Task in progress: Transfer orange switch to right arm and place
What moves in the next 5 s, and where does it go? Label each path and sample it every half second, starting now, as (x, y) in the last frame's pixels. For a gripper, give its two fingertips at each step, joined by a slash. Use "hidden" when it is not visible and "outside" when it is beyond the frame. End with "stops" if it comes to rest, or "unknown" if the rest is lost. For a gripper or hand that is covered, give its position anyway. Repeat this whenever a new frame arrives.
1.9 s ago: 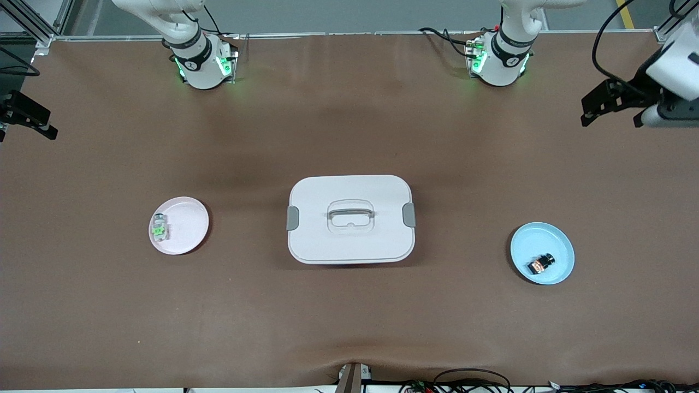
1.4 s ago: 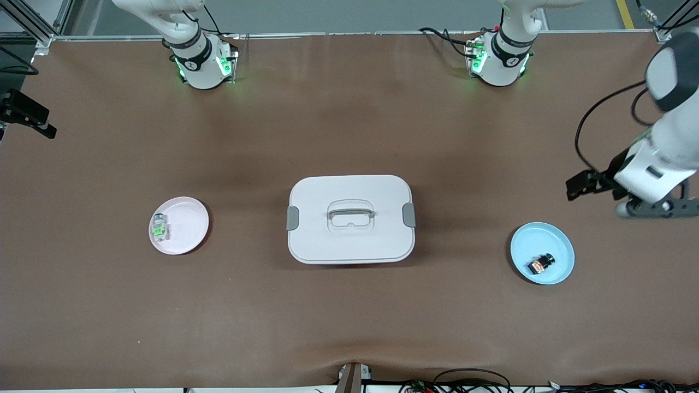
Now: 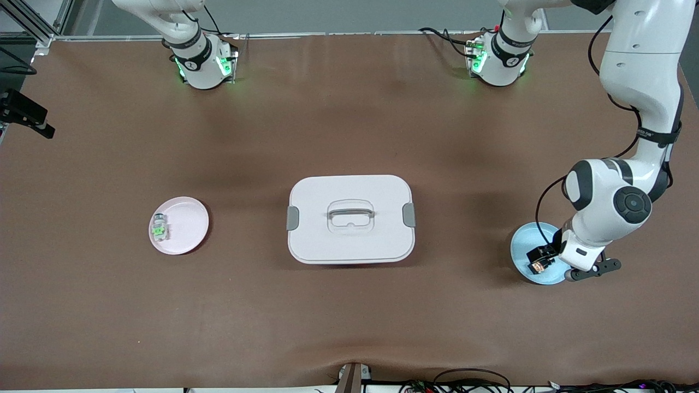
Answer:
orange and black switch: (542, 263) (542, 263) (542, 263) (540, 263) (531, 252) (515, 227) (468, 201) (425, 177) (383, 163) (342, 151) (310, 144)
robot's left gripper: (533, 261)/(561, 253) (535, 271)/(560, 262) (534, 272)/(559, 261) (535, 271)/(553, 262) (530, 264)/(549, 254) (507, 235)/(528, 223) (461, 209)/(480, 193) (419, 190)/(437, 172) (376, 172)/(393, 153) (338, 164)/(353, 142) (306, 161)/(318, 138)
robot's right gripper: (2, 136)/(51, 134) (1, 136)/(51, 134) (1, 137)/(50, 135) (2, 139)/(52, 136) (0, 138)/(50, 136) outside/(49, 136) outside/(38, 139) outside/(34, 128) (60, 118)/(98, 112) (140, 114)/(162, 107) (219, 106)/(239, 99)

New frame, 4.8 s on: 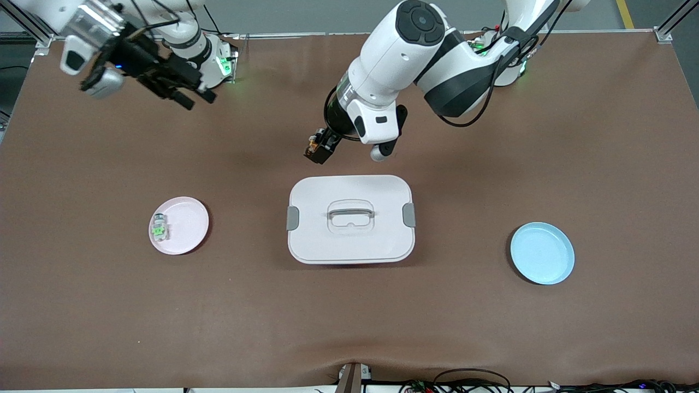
orange and black switch: (317, 144) (306, 146) (300, 147) (300, 147) (300, 147) (300, 147) (300, 148) (294, 151) (268, 162) (242, 173) (210, 184)
robot's left gripper: (314, 160)/(326, 137) (300, 163)/(310, 139) (298, 164)/(308, 140) (297, 164)/(308, 140) (297, 164)/(308, 140) (297, 164)/(307, 140) (297, 164)/(308, 140) (304, 175)/(317, 143) (392, 207)/(413, 178) (488, 219)/(517, 196) (555, 205)/(594, 191)
robot's right gripper: (192, 107)/(213, 101) (244, 111)/(264, 103) (262, 133)/(282, 130) (270, 144)/(291, 140) (287, 151)/(308, 148) (302, 154)/(311, 153) (303, 154)/(311, 153) (303, 155)/(311, 154) (299, 157)/(309, 153) (257, 174)/(268, 167) (203, 191)/(212, 181)

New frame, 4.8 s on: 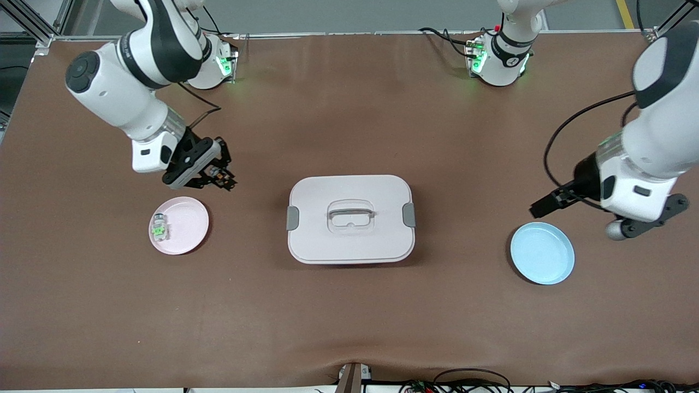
orange and black switch: (226, 179) (191, 190) (183, 201) (185, 210) (186, 216) (187, 217) stops
robot's left gripper: (534, 213)/(568, 196) (578, 178)/(624, 170) (596, 147)/(644, 143) (599, 139)/(648, 136) stops
robot's right gripper: (221, 185)/(231, 176) (182, 196)/(190, 185) (178, 209)/(183, 198) (177, 218)/(180, 208) (184, 223)/(187, 213) (185, 223)/(188, 214) (184, 226)/(187, 216) (180, 233)/(186, 211) (161, 232)/(169, 202) (128, 225)/(144, 195) (90, 208)/(121, 182)

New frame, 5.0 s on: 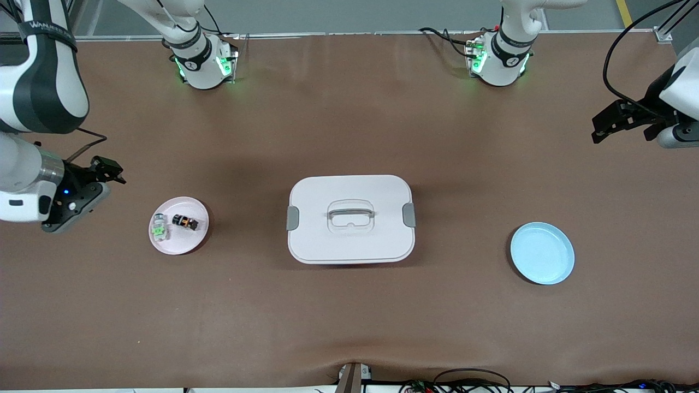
robot's right gripper: (90, 207)/(121, 181) (63, 184)/(106, 180) (37, 173)/(84, 173) (28, 170)/(75, 171) (32, 162)/(75, 163) (19, 151)/(58, 156) (20, 146)/(65, 149) (22, 134)/(64, 137) stops

